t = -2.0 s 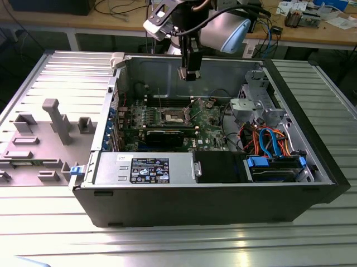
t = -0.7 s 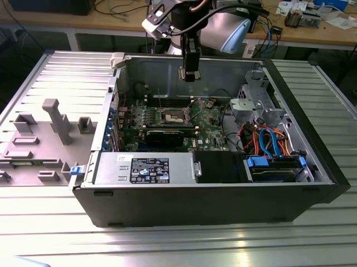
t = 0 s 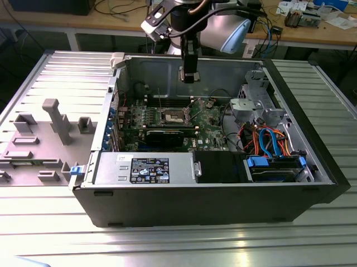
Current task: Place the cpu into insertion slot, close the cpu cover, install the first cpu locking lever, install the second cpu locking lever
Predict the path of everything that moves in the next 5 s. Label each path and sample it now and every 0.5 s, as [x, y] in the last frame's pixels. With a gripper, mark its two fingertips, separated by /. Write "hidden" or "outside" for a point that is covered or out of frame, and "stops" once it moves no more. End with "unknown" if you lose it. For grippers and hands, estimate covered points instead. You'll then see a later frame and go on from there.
silver CPU chip: [189, 75] [187, 77] [185, 80] [184, 82] [184, 82] [184, 82] [184, 83] [184, 83] stops
gripper: [188, 82]/[187, 71] [185, 84]/[184, 73] [184, 86]/[183, 76] [183, 88]/[183, 77] [183, 88]/[182, 77] [183, 88]/[182, 78] [183, 89]/[182, 78] stops

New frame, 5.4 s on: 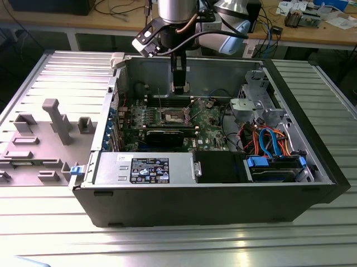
silver CPU chip: [180, 87] [179, 90] [178, 91] [178, 92] [178, 92] [178, 93] [178, 93] [178, 94] [178, 95] [177, 97] [177, 99]
gripper: [179, 93]/[178, 82] [178, 96]/[178, 85] [178, 98]/[177, 87] [178, 98]/[177, 87] [178, 99]/[177, 88] [178, 99]/[177, 88] [178, 99]/[177, 88] [178, 100]/[177, 89] [178, 101]/[177, 90] [177, 103]/[177, 92] [177, 105]/[176, 94]

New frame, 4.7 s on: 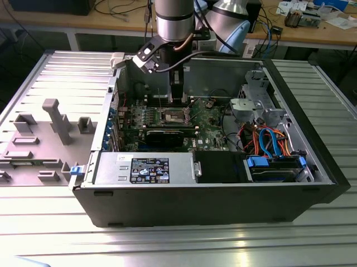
silver CPU chip: [177, 98] [177, 99] [177, 100] [177, 100] [177, 100] [177, 102] [176, 104] [176, 106] [176, 108] stops
gripper: [177, 104]/[177, 93] [177, 105]/[176, 94] [177, 105]/[176, 95] [177, 105]/[176, 95] [177, 105]/[176, 95] [177, 106]/[176, 96] [176, 109]/[176, 98] [176, 111]/[176, 101] [176, 114]/[175, 103] stops

